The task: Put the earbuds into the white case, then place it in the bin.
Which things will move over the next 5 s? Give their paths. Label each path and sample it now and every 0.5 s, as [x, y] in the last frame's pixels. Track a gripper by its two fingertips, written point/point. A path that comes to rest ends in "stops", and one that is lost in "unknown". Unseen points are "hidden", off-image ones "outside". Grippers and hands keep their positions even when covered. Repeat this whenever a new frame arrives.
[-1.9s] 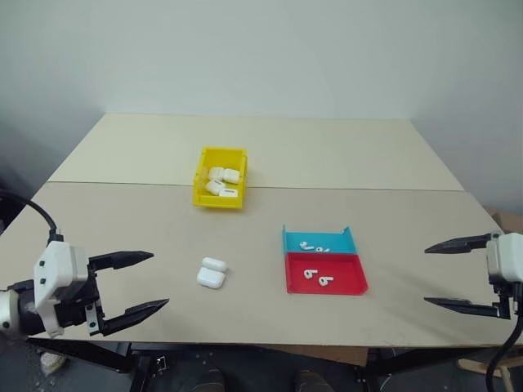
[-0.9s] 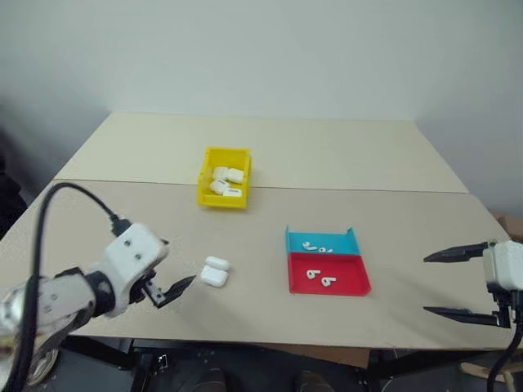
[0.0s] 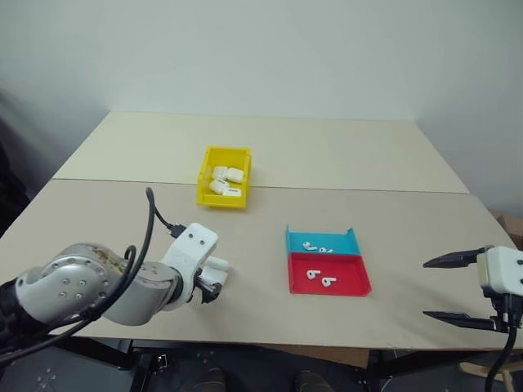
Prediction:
white earbud charging case: [213, 273] [213, 273] [219, 270] [229, 262] [233, 258] hidden hidden hidden [217, 248] hidden [208, 242]
left gripper: [190, 266]/[221, 286] [195, 269]/[225, 284] [199, 268]/[229, 283] [196, 266]/[215, 276] [189, 245]/[207, 253] [220, 237]/[240, 246] [240, 250]/[253, 261] [216, 254]/[226, 263] [188, 255]/[198, 264] [219, 246]/[230, 256] [197, 246]/[207, 255]

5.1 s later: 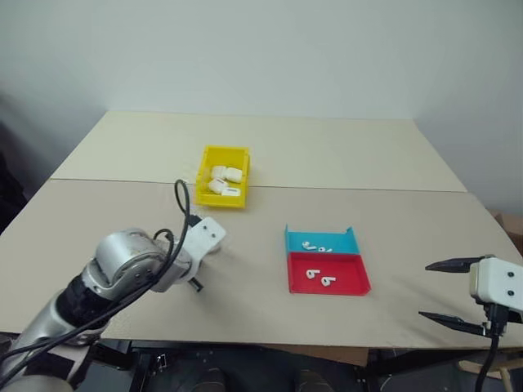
white earbud charging case: [208, 242] [203, 241] hidden [211, 241] hidden hidden hidden hidden hidden [218, 207] [240, 243]
left gripper: [190, 247]/[199, 256] [177, 243]/[191, 255] [202, 233]/[235, 239] [186, 241]/[227, 234] [193, 240]/[233, 234] [191, 244]/[229, 238] [194, 245]/[229, 239] [195, 245]/[226, 239] [196, 224]/[223, 226] [209, 206]/[232, 222] [236, 234]/[254, 264]
right gripper: [425, 269]/[418, 312] [420, 265]/[413, 307] [422, 265]/[416, 307] [421, 257]/[418, 300] [423, 269]/[421, 312] [427, 275]/[423, 319] [428, 276]/[424, 320] [429, 277]/[424, 321] [423, 268]/[419, 311] [401, 253]/[399, 297] [365, 248]/[370, 297]

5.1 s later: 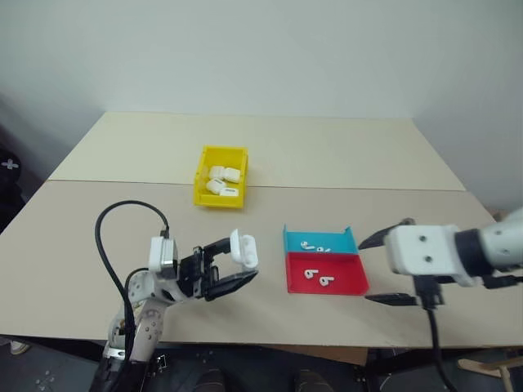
white earbud charging case: [244, 250] [238, 276] [233, 291] [235, 291] [237, 294] [239, 295] [240, 295] [240, 295] [241, 298] [243, 290] [256, 254]
white earbud: [329, 282] hidden hidden hidden hidden hidden hidden hidden hidden hidden [336, 210]
left gripper: [241, 240]/[258, 272] [237, 263]/[252, 298] [232, 277]/[247, 314] [234, 277]/[249, 314] [236, 279]/[250, 316] [238, 280]/[252, 317] [239, 281]/[253, 317] [240, 281]/[253, 316] [240, 284]/[253, 320] [242, 276]/[255, 312] [254, 239]/[270, 278]
right gripper: [358, 247]/[364, 297] [329, 260]/[337, 299] [321, 264]/[333, 293] [320, 267]/[330, 288] [320, 272]/[328, 287] [320, 275]/[325, 286] [320, 275]/[324, 286] [320, 275]/[324, 286] [320, 277]/[324, 285] [324, 264]/[326, 273] [335, 201]/[332, 215]

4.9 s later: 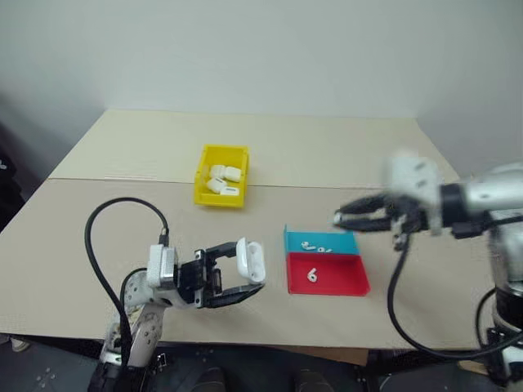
white earbud charging case: [251, 261] [275, 223] [277, 222] [278, 221] [277, 224] [234, 287] [242, 292] [247, 290] stops
white earbud: [337, 218] [331, 176] [292, 194] [284, 202] [283, 213] [238, 276] [245, 279] [248, 277] stops
left gripper: [249, 247]/[265, 284] [270, 210]/[291, 252] [273, 209]/[295, 252] [273, 209]/[296, 252] [272, 212]/[295, 255] [232, 272]/[245, 311] [240, 276]/[255, 314] [244, 274]/[259, 311] stops
right gripper: [337, 211]/[333, 224] [328, 163]/[328, 179] [289, 180]/[287, 199] [282, 188]/[279, 208] [288, 178]/[282, 229] [319, 193]/[320, 225] [301, 220]/[307, 246] [297, 230]/[304, 248] [296, 235]/[303, 248] stops

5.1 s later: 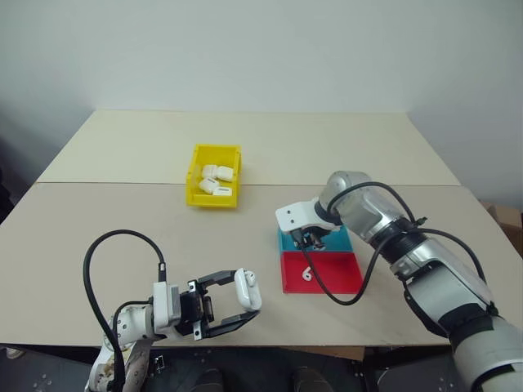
white earbud charging case: [248, 291] [248, 290] [248, 288] [252, 269] [275, 209] [287, 194] [284, 206] [284, 209] [284, 209] [285, 210] [301, 219]
white earbud: [250, 278] [250, 278] [249, 276] [254, 257] [278, 198] [289, 183] [287, 195] [287, 199] [287, 199] [289, 201] [303, 209]
white earbud: [302, 245] [302, 245] [301, 243] [308, 207] [346, 118] [325, 176] [301, 198] [296, 204] [293, 211] [293, 218] [309, 227]
left gripper: [245, 275]/[261, 311] [245, 275]/[261, 311] [244, 273]/[260, 308] [249, 256]/[266, 290] [269, 199]/[293, 232] [280, 186]/[305, 217] [278, 198]/[301, 231] [278, 202]/[302, 235] [278, 202]/[302, 235] [280, 203]/[302, 236] [296, 208]/[315, 244]
right gripper: [296, 238]/[301, 248] [297, 239]/[301, 248] [296, 237]/[300, 246] [306, 202]/[307, 210] [350, 110]/[341, 118] [331, 168]/[320, 178] [306, 189]/[296, 200] [302, 195]/[290, 206] [299, 201]/[288, 215] [300, 197]/[290, 215] [306, 175]/[305, 179]

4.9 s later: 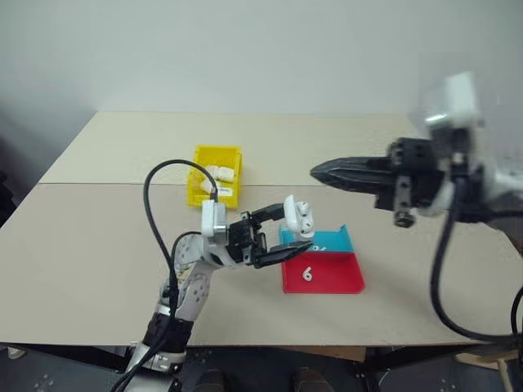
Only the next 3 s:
white earbud charging case: [299, 218] [310, 224] [315, 226] [297, 186] [260, 136] [235, 157] [214, 173]
white earbud: [306, 226] [317, 232] [322, 234] hidden hidden hidden hidden
left gripper: [294, 207]/[314, 243] [302, 211]/[321, 245] [307, 210]/[326, 244] [287, 174]/[310, 201] [248, 125]/[277, 141] [223, 134]/[254, 147] [193, 165]/[222, 183]
right gripper: [311, 170]/[311, 173] [286, 197]/[284, 201] [283, 207]/[281, 211] [316, 165]/[315, 170] [354, 129]/[352, 132] [357, 182]/[355, 185] [377, 238]/[375, 241]

